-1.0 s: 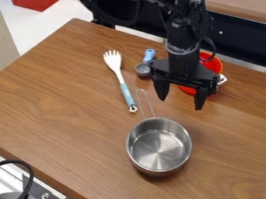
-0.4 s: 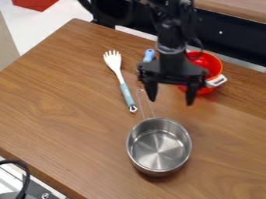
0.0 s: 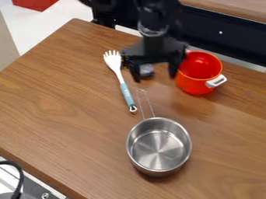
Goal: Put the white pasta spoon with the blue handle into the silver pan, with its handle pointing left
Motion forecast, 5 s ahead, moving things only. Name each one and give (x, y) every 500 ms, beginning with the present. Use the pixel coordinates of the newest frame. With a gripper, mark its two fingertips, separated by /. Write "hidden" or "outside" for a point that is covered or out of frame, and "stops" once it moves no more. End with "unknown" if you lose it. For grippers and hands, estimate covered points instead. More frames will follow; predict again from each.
white pasta spoon with blue handle: (120, 79) (120, 79) (120, 79) (120, 79) (120, 79) (119, 77) (105, 79) (107, 91) (110, 104) (116, 118) (135, 140)
black robot gripper: (137, 82)/(172, 79) (124, 85)/(157, 80) (112, 87)/(142, 81) (112, 93)/(137, 88) (114, 95)/(132, 91) (115, 90)/(127, 89) (101, 91)/(112, 90) (100, 102)/(111, 104) (98, 114)/(109, 119) (100, 128)/(111, 135) (116, 150)/(125, 158)

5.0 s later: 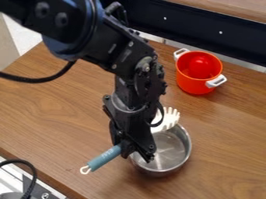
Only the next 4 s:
white pasta spoon with blue handle: (135, 140) (139, 140) (137, 140) (128, 135) (122, 135) (117, 147) (116, 150) stops
black robot gripper: (116, 150)/(125, 158) (121, 149)/(129, 158) (118, 148)/(127, 158) (110, 142)/(118, 152) (104, 142)/(112, 151) (98, 135)/(117, 159) (97, 132)/(120, 159) (102, 122)/(129, 145) (102, 95)/(132, 105)

